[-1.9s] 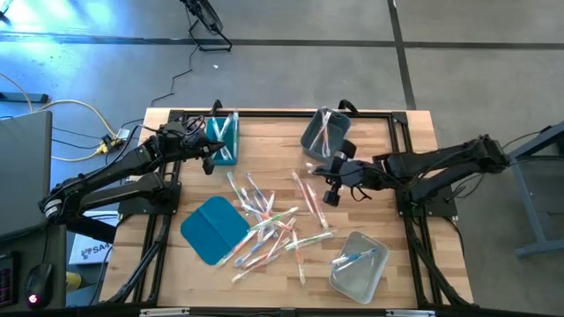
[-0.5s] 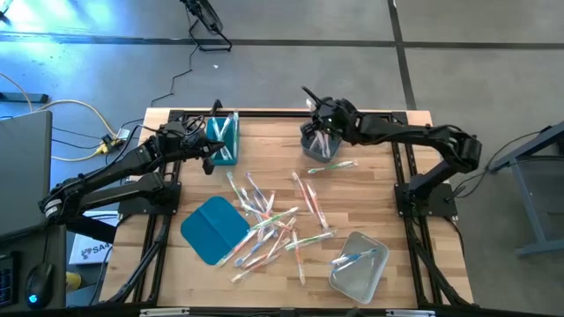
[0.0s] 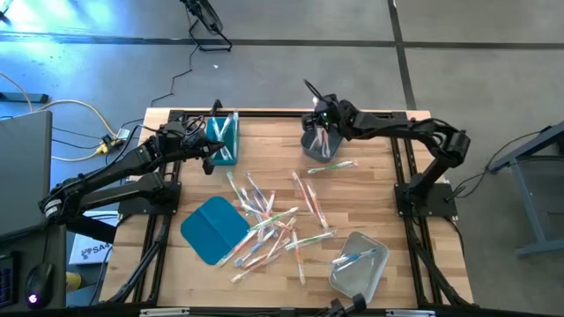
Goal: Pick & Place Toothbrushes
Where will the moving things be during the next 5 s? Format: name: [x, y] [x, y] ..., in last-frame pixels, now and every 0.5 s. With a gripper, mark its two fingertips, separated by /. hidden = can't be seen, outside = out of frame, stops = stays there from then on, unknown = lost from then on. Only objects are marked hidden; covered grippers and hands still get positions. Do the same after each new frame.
robot's right gripper: [316, 111]/[316, 111] [320, 119]/[320, 119] [318, 120]/[322, 120] [310, 122]/[315, 121] [284, 139]/[287, 137] [277, 163]/[279, 157] [288, 166]/[291, 160] [321, 170]/[324, 164] [340, 169]/[342, 163] [347, 167]/[350, 160] [344, 157]/[344, 157]

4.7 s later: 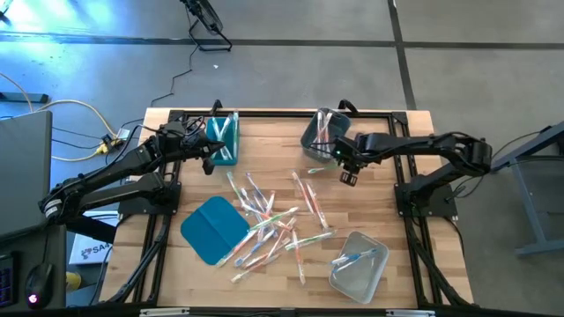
wrapped green toothbrush: [332, 167] [332, 167] [332, 167] [331, 169] [327, 179] stops
robot's right gripper: [348, 165]/[350, 162] [343, 157]/[343, 157] [342, 158]/[342, 158] [340, 163]/[340, 163] [336, 180]/[336, 180] [330, 172]/[330, 172] [326, 176]/[327, 175] [325, 185]/[329, 178] [327, 187]/[332, 181] [330, 189]/[335, 183] [333, 190]/[337, 184]

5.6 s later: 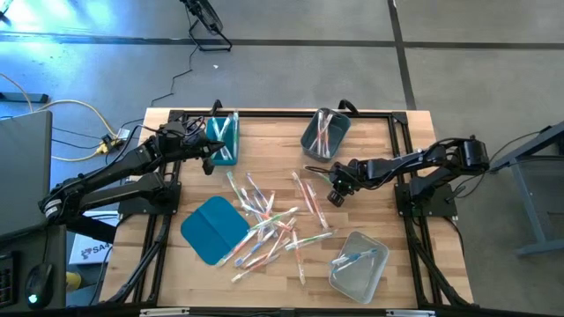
wrapped green toothbrush: [326, 180] [322, 179] [318, 166] [310, 157] [302, 147] [299, 152] stops
robot's left gripper: [225, 144]/[225, 144] [225, 144]/[225, 144] [225, 144]/[225, 144] [225, 142]/[225, 142] [227, 144]/[227, 144] [235, 143]/[235, 143] [255, 144]/[255, 145] [264, 148]/[264, 148] [264, 141]/[265, 148] [272, 144]/[273, 153] [289, 142]/[290, 151]
robot's right gripper: [334, 188]/[334, 187] [329, 188]/[329, 188] [328, 173]/[329, 172] [326, 160]/[327, 159] [306, 152]/[306, 152] [301, 158]/[301, 158] stops

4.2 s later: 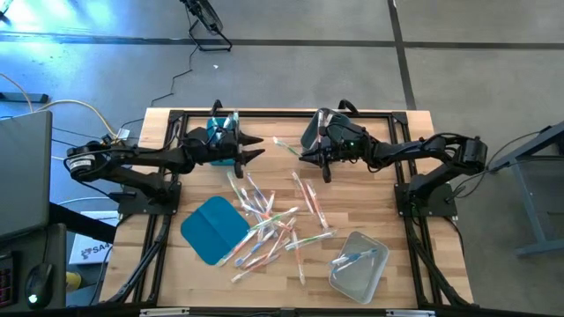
wrapped green toothbrush: [296, 153] [296, 153] [296, 153] [296, 153] [296, 153] [293, 151] [265, 139] [232, 128] [220, 136] stops
robot's left gripper: [264, 140]/[265, 150] [280, 141]/[281, 151] [290, 142]/[291, 151] [291, 145]/[291, 148] [291, 146]/[291, 147] [290, 146]/[290, 147] [268, 133]/[269, 134] [233, 121]/[233, 121] [214, 129]/[214, 129] [217, 134]/[217, 134] [221, 135]/[223, 136]
robot's right gripper: [299, 158]/[299, 157] [299, 158]/[299, 157] [299, 158]/[299, 157] [299, 158]/[299, 157] [299, 159]/[299, 158] [299, 166]/[299, 154] [310, 167]/[310, 155] [310, 160]/[312, 150] stops

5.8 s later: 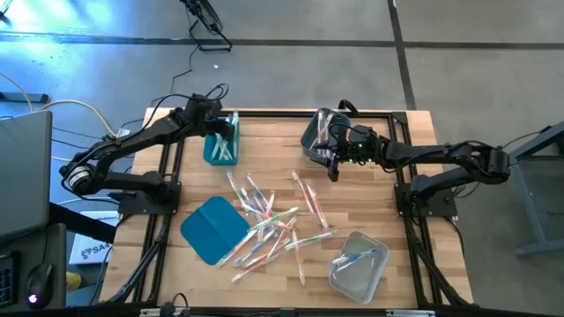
robot's left gripper: [226, 122]/[233, 126] [234, 134]/[238, 138] [241, 147]/[241, 148] [246, 156]/[246, 156] [246, 159]/[246, 159] [242, 167]/[242, 167] [230, 169]/[230, 169] [225, 163]/[225, 163] stops
robot's right gripper: [311, 159]/[313, 148] [311, 157]/[313, 147] [311, 158]/[313, 147] [311, 158]/[313, 147] [311, 158]/[313, 147] [311, 158]/[314, 148] [311, 158]/[314, 148] [310, 158]/[313, 148] [309, 157]/[315, 147] [316, 167]/[323, 160] [314, 191]/[320, 183]

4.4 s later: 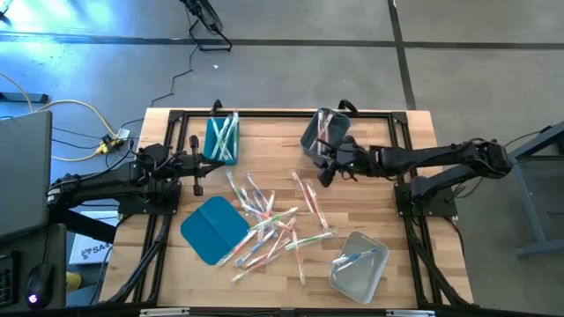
wrapped red toothbrush: [317, 206] [317, 206] [317, 206] [317, 206] [317, 206] [321, 203] [326, 200] [329, 190] [327, 166] [324, 133] [323, 116]
robot's right gripper: [314, 162]/[320, 154] [314, 187]/[321, 180] [313, 200]/[320, 193] [311, 199]/[318, 192] [311, 201]/[318, 193] [314, 198]/[317, 194] [314, 198]/[315, 197] [314, 188]/[314, 188] [322, 165]/[322, 165] [325, 130]/[326, 129] [324, 110]/[325, 110]

